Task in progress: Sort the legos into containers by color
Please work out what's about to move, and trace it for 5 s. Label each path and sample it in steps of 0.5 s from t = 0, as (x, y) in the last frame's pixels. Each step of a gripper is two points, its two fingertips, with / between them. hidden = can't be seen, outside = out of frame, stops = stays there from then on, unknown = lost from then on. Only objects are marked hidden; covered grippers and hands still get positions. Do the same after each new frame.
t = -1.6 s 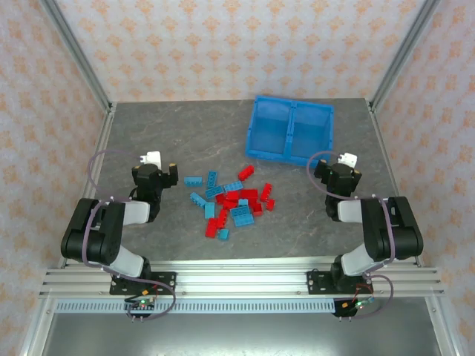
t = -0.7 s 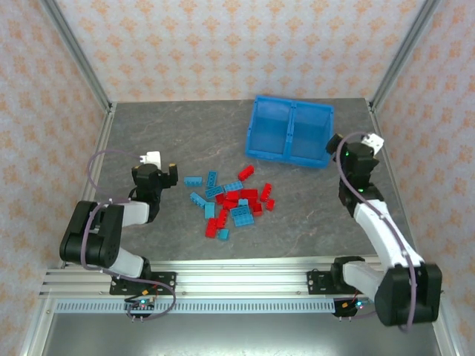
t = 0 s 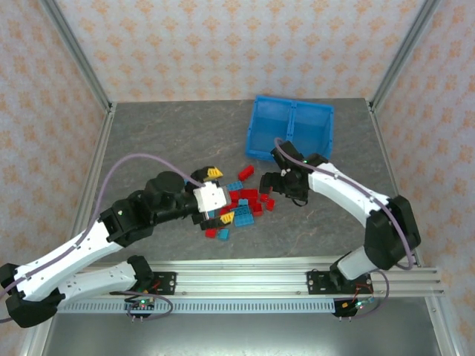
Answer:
long red lego brick: (266, 192) hidden hidden hidden hidden (305, 140) stops
small red lego brick: (270, 204) (270, 204) (270, 204) (270, 204) (270, 204) (270, 204) (271, 205) (273, 205) hidden hidden (307, 129)
robot's left gripper: (222, 176)/(233, 210) (213, 195)/(219, 226) (209, 193)/(215, 224) (208, 192)/(215, 223) (203, 188)/(212, 219) (203, 187)/(213, 217) (206, 190)/(215, 220) (206, 191)/(214, 221) (206, 191)/(214, 222) (206, 185)/(219, 216) (209, 186)/(221, 217)
robot's right gripper: (266, 190)/(292, 195) (263, 192)/(273, 195) (274, 171)/(279, 172) (309, 129)/(314, 131) (307, 130)/(316, 133) (291, 151)/(303, 156) (264, 197)/(279, 201) (268, 206)/(277, 208) (275, 183)/(281, 185) (305, 127)/(310, 129) (303, 132)/(309, 136)

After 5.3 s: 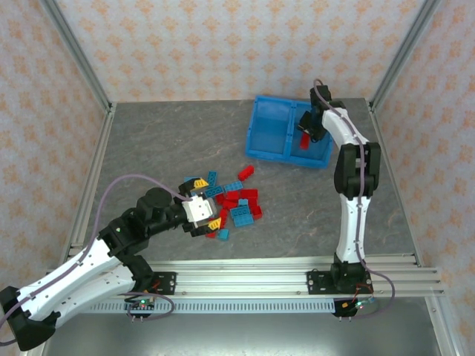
small red lego brick: (256, 212) (256, 212) hidden (254, 205) hidden hidden hidden (310, 128) stops
blue lego brick: (212, 179) (212, 179) (212, 179) (212, 179) (212, 179) (212, 179) (212, 179) (212, 179) (212, 179) (213, 179) (216, 170)
robot's left gripper: (208, 186)/(220, 217) (208, 186)/(219, 216) (212, 197)/(218, 228) (213, 199)/(217, 230) (203, 183)/(216, 214) (197, 175)/(215, 204) (202, 177)/(218, 206) (194, 165)/(218, 185) (199, 164)/(216, 166) (205, 177)/(219, 178) (211, 175)/(219, 176)
robot's right gripper: (301, 130)/(310, 135) (283, 162)/(296, 167) (251, 212)/(268, 210) (255, 212)/(263, 211) (285, 160)/(293, 163) (306, 119)/(313, 123) (299, 120)/(310, 128) (296, 137)/(311, 146) (262, 198)/(285, 200) (271, 203)/(295, 206) (276, 199)/(300, 206)

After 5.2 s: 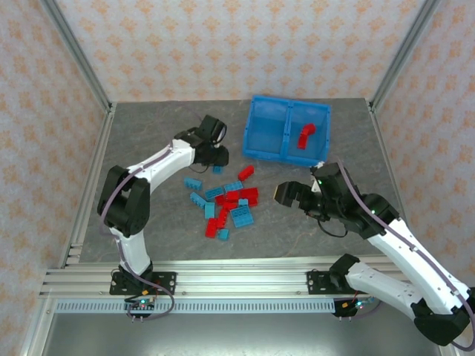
blue lego brick: (218, 165) hidden hidden (262, 133) (260, 133) (260, 133) (260, 133) (260, 133) (260, 133) hidden hidden
robot's left gripper: (216, 160)/(224, 160) (261, 112)/(269, 112) (265, 118)/(276, 119) (249, 110)/(263, 111) (175, 158)/(191, 149) (183, 182)/(198, 170) (188, 186)/(196, 179) (197, 171)/(202, 167) (253, 112)/(260, 111) (263, 118)/(269, 119) (259, 122)/(271, 122)
robot's right gripper: (278, 194)/(301, 204) (287, 186)/(308, 201) (294, 190)/(315, 205) (293, 190)/(314, 205) (277, 193)/(301, 203) (269, 204)/(295, 208) (270, 203)/(296, 208) (270, 200)/(297, 206) (295, 191)/(317, 202) (304, 192)/(326, 205) (305, 194)/(327, 208)

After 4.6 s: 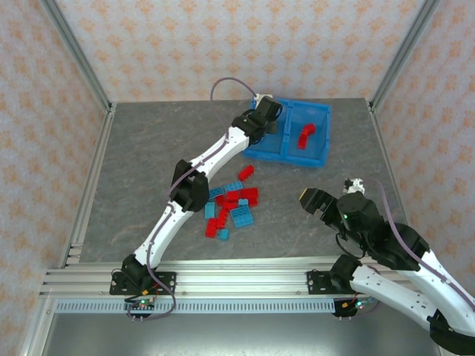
blue lego brick: hidden hidden (197, 200) (197, 200) (198, 202) (201, 194) hidden hidden hidden hidden (261, 139)
robot's left gripper: (262, 120)/(269, 120) (260, 123)/(272, 123) (212, 137)/(228, 136) (182, 203)/(199, 193) (190, 202)/(202, 194) (193, 200)/(198, 197) (246, 143)/(252, 141) (265, 126)/(271, 126) (259, 128)/(269, 129) (253, 120)/(265, 122) (202, 163)/(220, 194)
robot's right gripper: (305, 194)/(327, 207) (306, 195)/(328, 208) (304, 194)/(326, 206) (285, 193)/(309, 203) (286, 193)/(310, 203) (278, 194)/(300, 203) (278, 189)/(300, 199) (290, 191)/(311, 203) (295, 195)/(316, 207) (291, 195)/(314, 207) (247, 180)/(271, 192)

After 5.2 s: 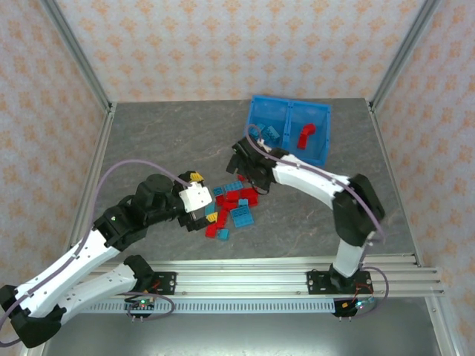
long red lego brick: (246, 172) hidden hidden hidden hidden (298, 154) stops
robot's left gripper: (203, 180)/(216, 211) (203, 185)/(213, 217) (207, 188)/(216, 219) (208, 189)/(217, 221) (211, 189)/(221, 221) (210, 188)/(220, 219) (208, 185)/(220, 215) (198, 177)/(223, 184) (195, 212)/(214, 212) (204, 209)/(219, 209) (209, 199)/(216, 200)
robot's right gripper: (235, 168)/(259, 180) (238, 174)/(251, 180) (246, 176)/(251, 179) (271, 148)/(277, 150) (305, 143)/(311, 146) (296, 131)/(307, 136) (287, 143)/(303, 149) (273, 196)/(291, 201) (269, 199)/(288, 205) (269, 202)/(287, 207) (265, 202)/(283, 207)

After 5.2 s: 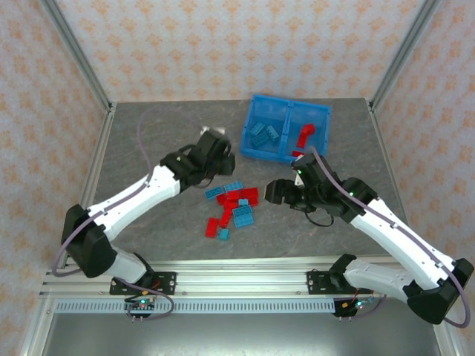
blue lego brick: (215, 193) (215, 193) (215, 193) (215, 193) (215, 193) hidden hidden (223, 156) hidden hidden hidden
robot's left gripper: (222, 161)/(230, 161) (264, 117)/(271, 118) (262, 110)/(276, 112) (242, 114)/(260, 114) (202, 177)/(219, 184) (200, 191)/(216, 203) (209, 192)/(216, 198) (212, 173)/(219, 177) (247, 115)/(255, 117) (265, 104)/(278, 106) (250, 104)/(270, 110)
robot's right gripper: (268, 194)/(287, 199) (283, 184)/(302, 189) (292, 183)/(312, 189) (289, 185)/(309, 192) (271, 187)/(290, 193) (272, 186)/(292, 192) (273, 185)/(292, 192) (272, 186)/(291, 192) (273, 181)/(291, 187) (274, 182)/(293, 189) (277, 184)/(296, 192)

